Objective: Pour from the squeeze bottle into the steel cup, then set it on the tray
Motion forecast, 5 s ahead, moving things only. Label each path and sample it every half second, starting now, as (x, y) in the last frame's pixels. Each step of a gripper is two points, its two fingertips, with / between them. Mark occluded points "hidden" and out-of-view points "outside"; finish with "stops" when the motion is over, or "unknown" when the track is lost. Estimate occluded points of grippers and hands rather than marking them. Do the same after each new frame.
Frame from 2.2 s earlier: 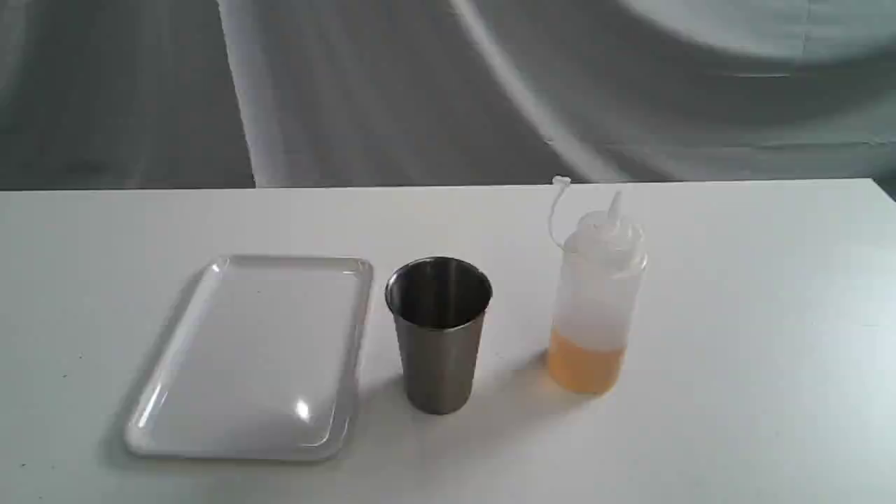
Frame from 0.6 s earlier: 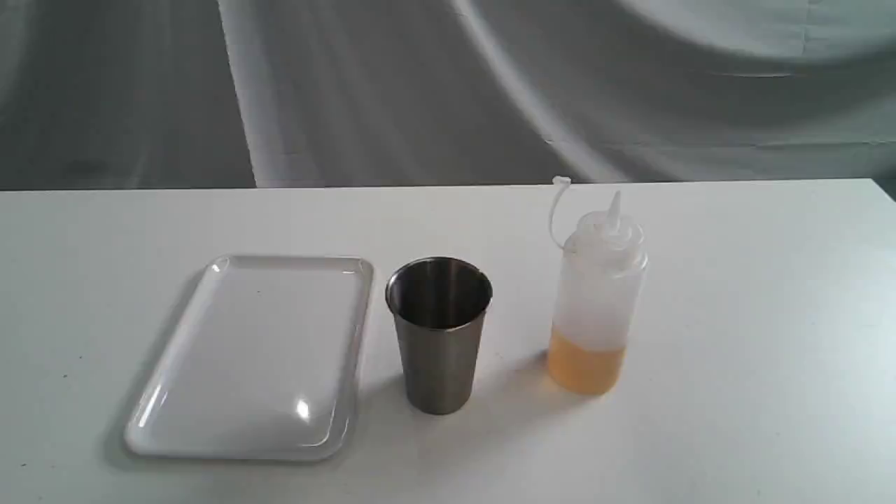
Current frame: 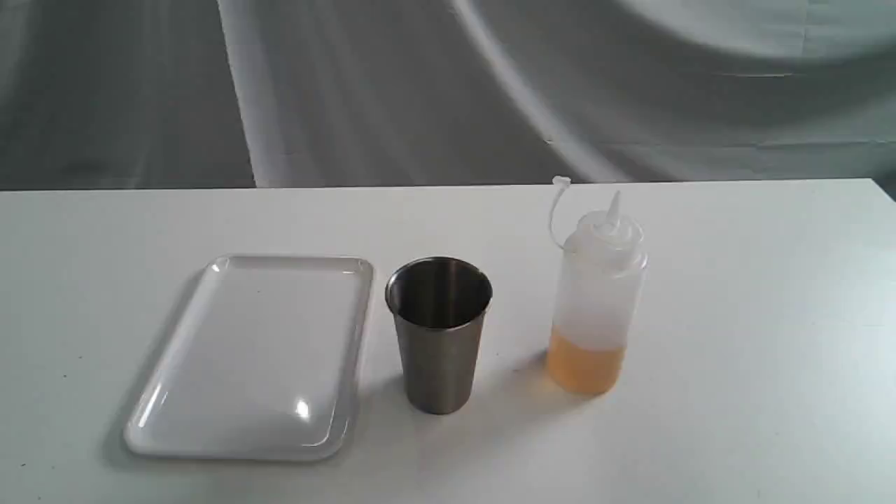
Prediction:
robot's right gripper: outside outside (814, 167)/(814, 167) (823, 187)/(823, 187) (793, 300)/(793, 300) (780, 329)/(780, 329) (705, 349)/(705, 349) (680, 363)/(680, 363) (638, 395)/(679, 381) (618, 353)/(703, 332) (607, 386)/(688, 364)

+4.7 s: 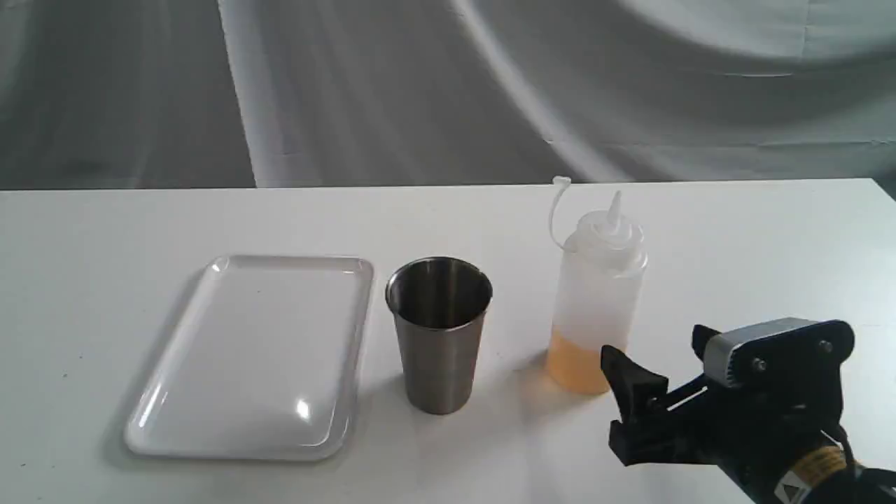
translucent squeeze bottle with amber liquid: (595, 304) (595, 304) (595, 304) (595, 304) (595, 304) (589, 302) (596, 301) (594, 290) (593, 279) (611, 223) (627, 179)
robot's right gripper: (610, 359)/(694, 338) (594, 371)/(674, 348) (574, 358)/(651, 334) (564, 329)/(639, 309) (552, 331)/(624, 312) (546, 319)/(616, 303) (544, 314)/(613, 299) (540, 303)/(603, 289) (541, 300)/(603, 287) (557, 241)/(625, 215) (583, 198)/(653, 149)

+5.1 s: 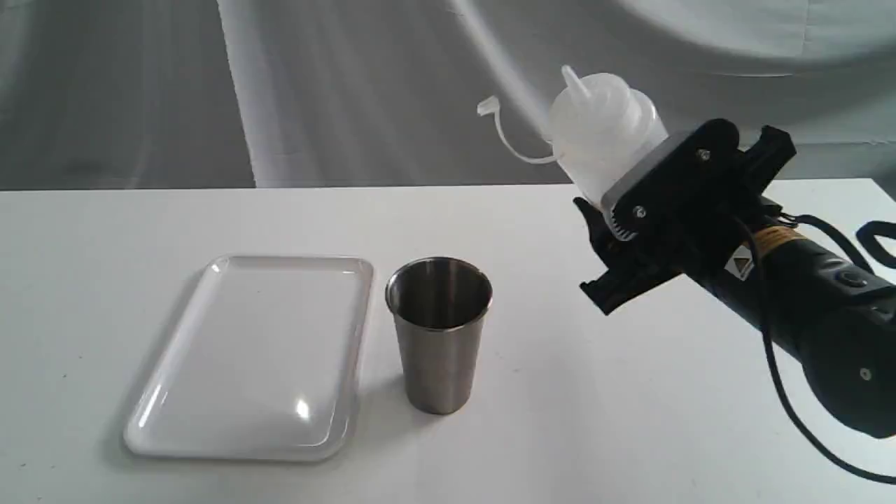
translucent squeeze bottle with amber liquid: (630, 171) (626, 188) (622, 188) (636, 183) (631, 200) (620, 223) (621, 219) (625, 213) (613, 179) (604, 183) (598, 153)
robot's right gripper: (586, 203)/(653, 147) (600, 215)/(650, 144) (596, 226)/(639, 157) (624, 207)/(677, 143) (624, 207)/(677, 143) (611, 229)/(652, 162) (614, 233)/(647, 166) (622, 226)/(643, 158) (612, 185)/(628, 117) (604, 189)/(606, 123) (599, 162)/(600, 95)

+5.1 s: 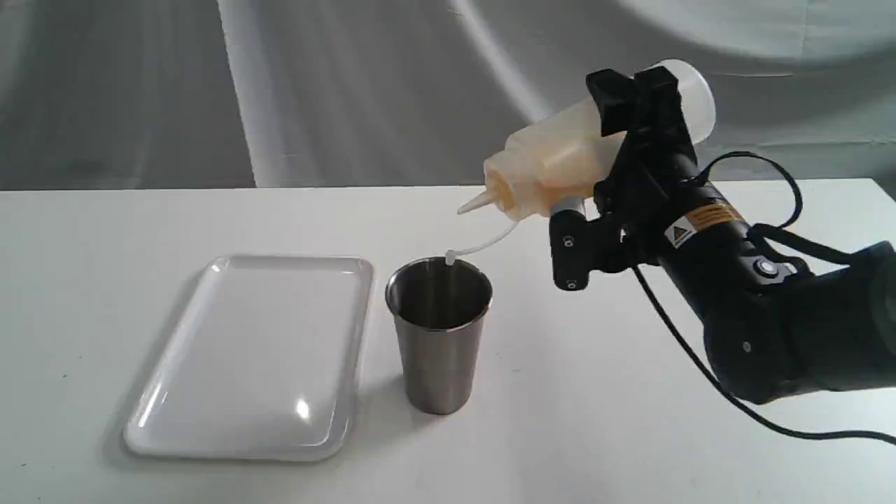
translucent squeeze bottle with amber liquid: (596, 146) (595, 144) (584, 144) (584, 143) (584, 142) (599, 139) (624, 134) (633, 126) (619, 111) (539, 74) (412, 65)
robot's right gripper: (600, 149)/(600, 83) (603, 141)/(592, 79) (589, 139)/(575, 79) (590, 134)/(570, 78) (590, 133)/(570, 77) (593, 137)/(596, 70) (612, 144)/(667, 82) (596, 150)/(671, 114) (571, 143)/(648, 120) (479, 98)/(559, 74) (337, 30)/(426, 3)

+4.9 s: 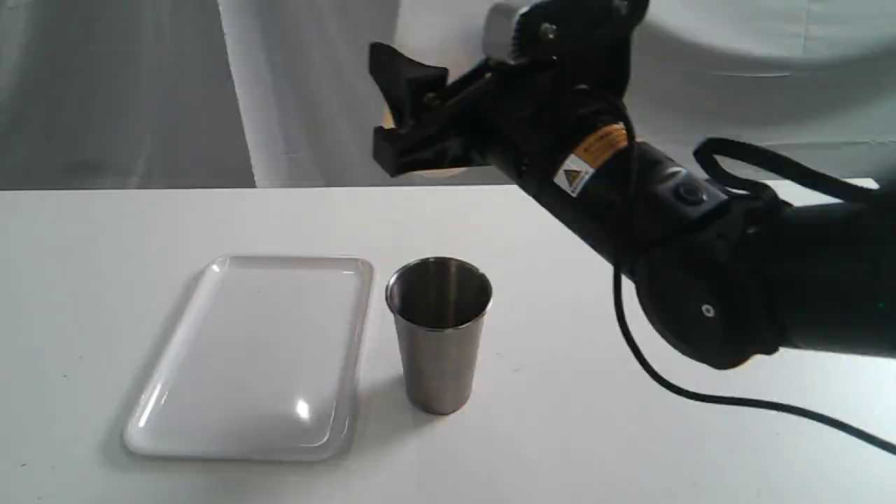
translucent squeeze bottle with amber liquid: (444, 63) (283, 73) (200, 113) (169, 158) (188, 210) (182, 263) (202, 290) (206, 279) (229, 303) (234, 311) (233, 316)
robot's right gripper: (373, 54)/(458, 28) (199, 63)/(290, 33) (134, 169)/(218, 132) (100, 194)/(187, 151) (124, 249)/(208, 213) (129, 289)/(213, 255) (154, 309)/(236, 279) (169, 291)/(249, 269) (197, 313)/(274, 297) (198, 322)/(275, 305) (200, 329)/(276, 312)

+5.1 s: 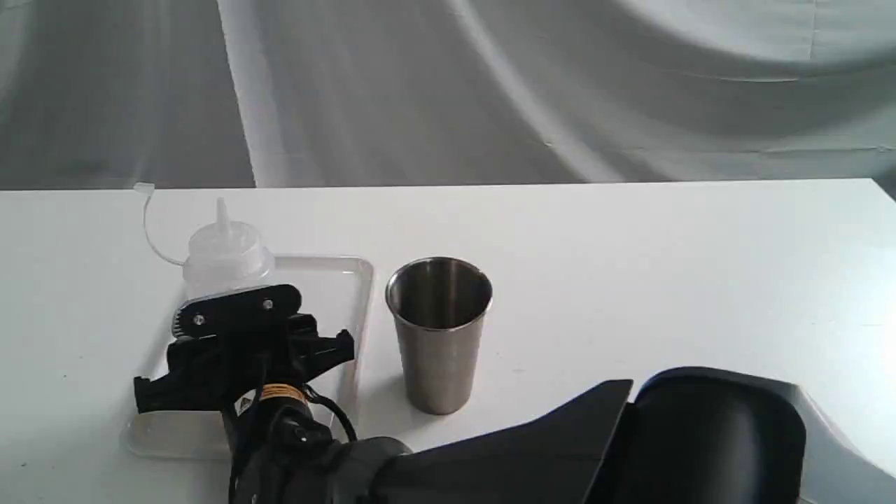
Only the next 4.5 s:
robot's right gripper: (199, 328)/(275, 311) (198, 329)/(274, 312) (187, 332)/(278, 312) (176, 342)/(269, 319) (163, 350)/(280, 318) (159, 359)/(281, 320) (163, 370)/(289, 321) (144, 400)/(284, 336) (165, 361)/(325, 284) (358, 315)/(385, 297)

